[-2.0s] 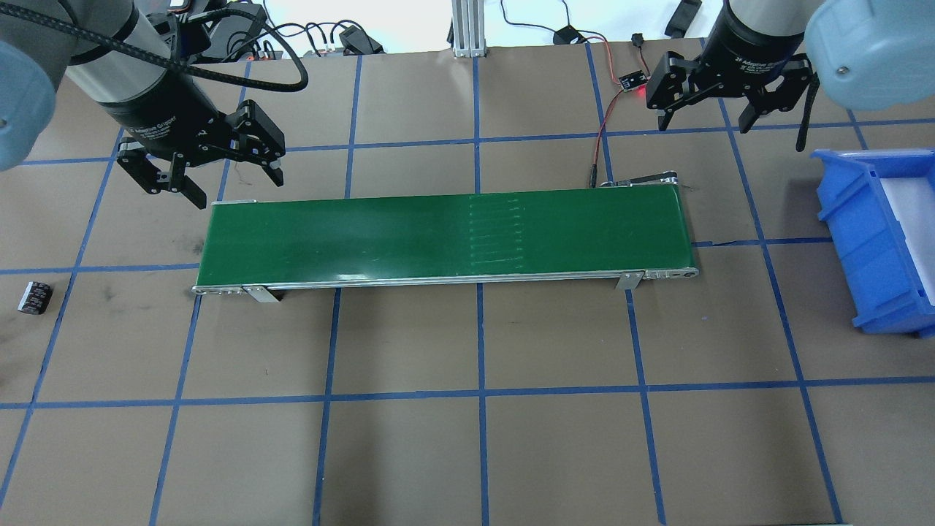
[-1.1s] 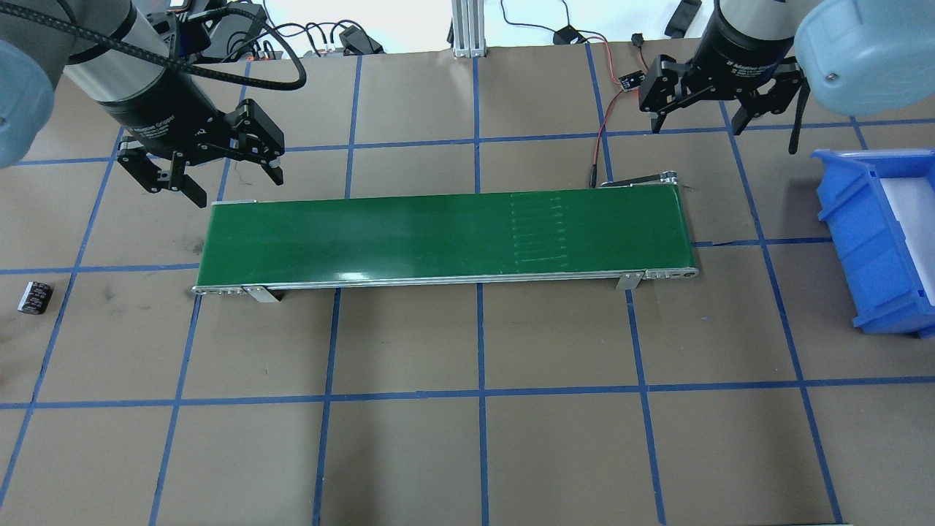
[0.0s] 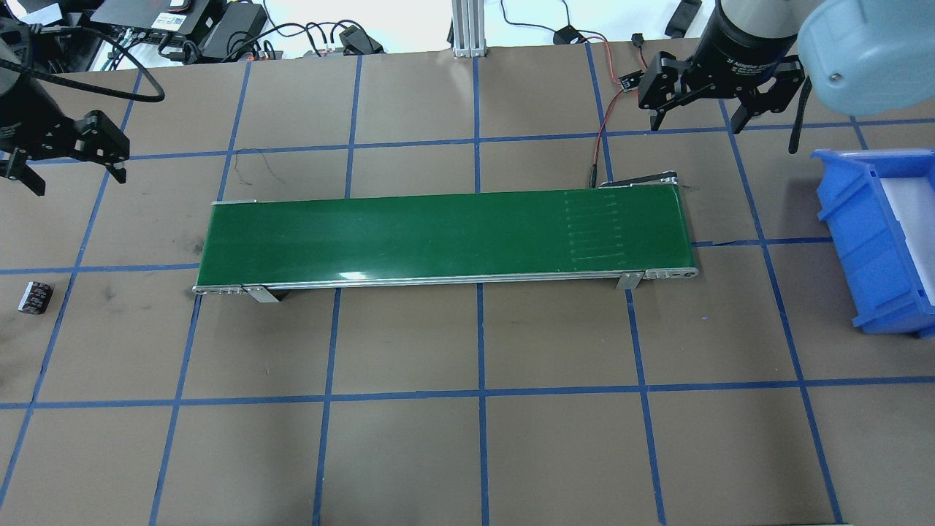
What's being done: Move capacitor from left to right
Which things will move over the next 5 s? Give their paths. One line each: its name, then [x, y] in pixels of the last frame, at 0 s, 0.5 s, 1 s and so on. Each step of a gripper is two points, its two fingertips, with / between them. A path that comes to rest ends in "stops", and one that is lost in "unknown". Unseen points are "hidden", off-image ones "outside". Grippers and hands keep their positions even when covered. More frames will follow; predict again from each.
small black capacitor: [35, 298] [35, 298] [35, 298] [35, 298] [35, 298] [35, 298] [35, 298] [35, 298] [35, 298] [29, 291] [17, 277]
robot's left gripper: [45, 190]/[120, 179] outside/[52, 219] outside/[43, 263] outside/[22, 288] outside/[27, 288] outside/[47, 281] [7, 290]/[54, 295] [19, 303]/[62, 306] [23, 308]/[49, 310] [21, 309]/[41, 311] outside/[22, 298]

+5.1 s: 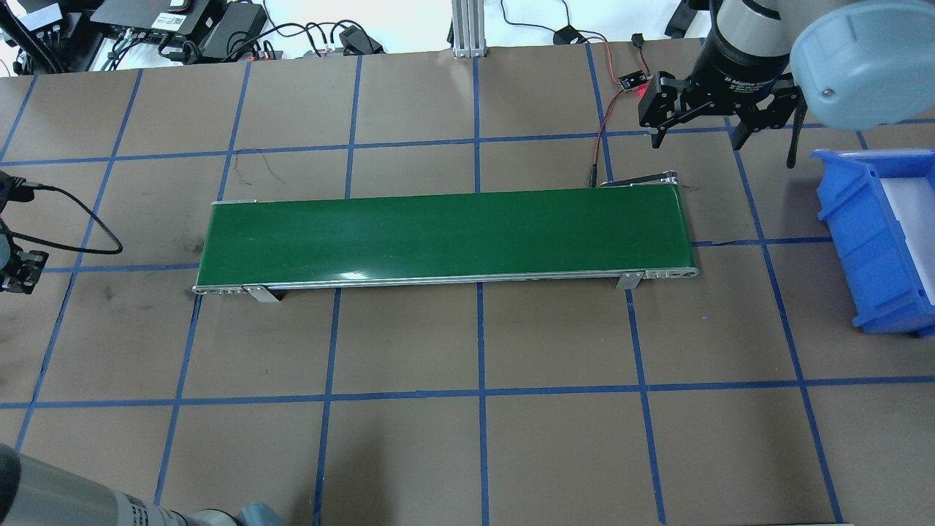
small black capacitor: [15, 275] [103, 252] [191, 229] [235, 227] [251, 232] [258, 237] [274, 237] [301, 233] [325, 232] [348, 231] [371, 231]
robot's left gripper: [5, 288]/[28, 290] [83, 252]/[108, 251] [192, 235]/[214, 231] [241, 241]/[262, 235] [249, 244]/[269, 239] [254, 249]/[273, 244] [238, 263]/[282, 253] [193, 215]/[256, 201] [143, 165]/[212, 149] [82, 151]/[158, 129] [129, 145]/[205, 128]
robot's right gripper: [658, 142]/[732, 144] [668, 142]/[743, 142] [662, 143]/[736, 144] [635, 144]/[703, 149] [621, 152]/[686, 155] [602, 176]/[662, 181] [590, 176]/[649, 181] [585, 187]/[643, 190] [576, 198]/[630, 199] [577, 208]/[626, 207] [575, 208]/[622, 207]

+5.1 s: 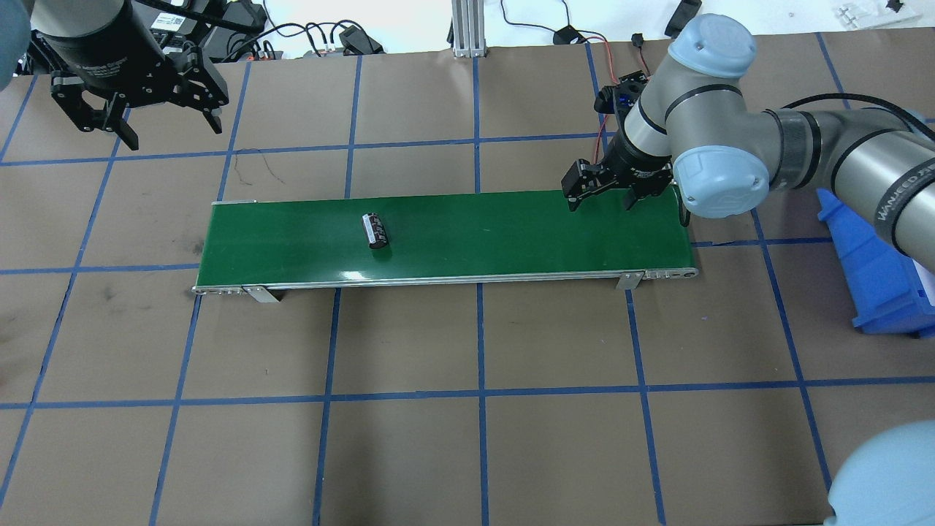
small black capacitor: [375, 231] [401, 230] [426, 228] [452, 227] [476, 226] [500, 225] [525, 225] [551, 224] [578, 224] [602, 224] [624, 213]
robot's left gripper: [140, 144]/[216, 129] [157, 145]/[233, 132] [196, 146]/[270, 130] [201, 145]/[275, 129] [198, 150]/[272, 135] [192, 154]/[268, 140] [176, 176]/[255, 167] stops
robot's right gripper: [574, 206]/[623, 206] [572, 202]/[623, 200] [571, 207]/[621, 205] [571, 207]/[621, 205] [565, 208]/[613, 207] [556, 207]/[604, 208] [558, 212]/[606, 212] [558, 213]/[606, 214] [563, 217]/[610, 217] [577, 228]/[615, 227] [604, 226]/[624, 226]

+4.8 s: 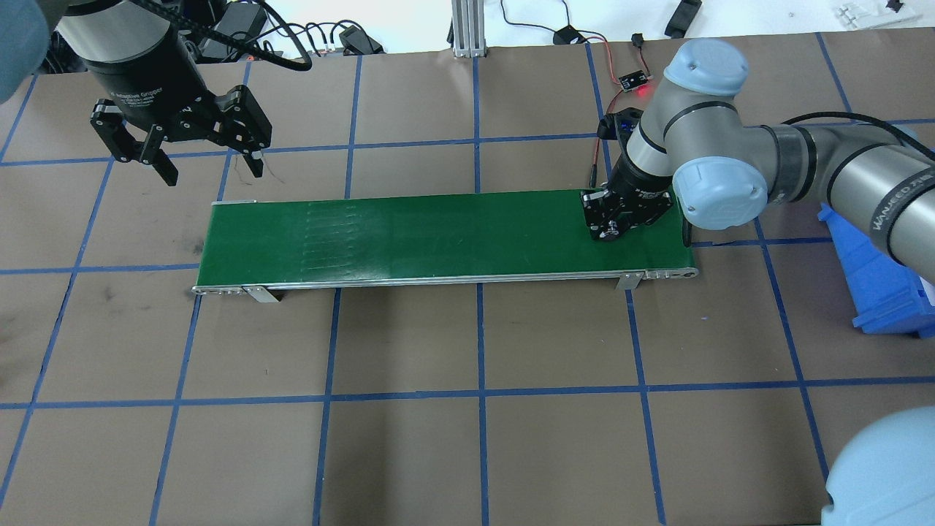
small black capacitor: [614, 224] [649, 190] [822, 186] hidden hidden hidden hidden hidden hidden hidden hidden
robot's right gripper: [595, 235]/[615, 234] [637, 200]/[659, 198] [779, 181]/[803, 178] outside outside outside [904, 247]/[923, 245] [877, 231]/[894, 231] [876, 209]/[921, 209] [934, 184]/outside outside

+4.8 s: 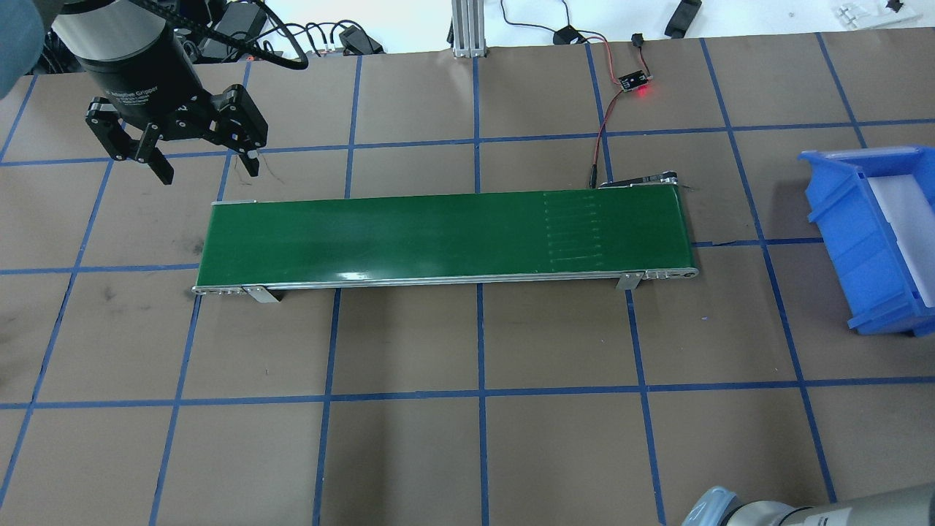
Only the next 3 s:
robot's right gripper: outside [878, 109]/outside [777, 96]/[849, 100] [689, 100]/[760, 107] [647, 106]/[718, 113] [645, 121]/[720, 128] [653, 129]/[730, 134]

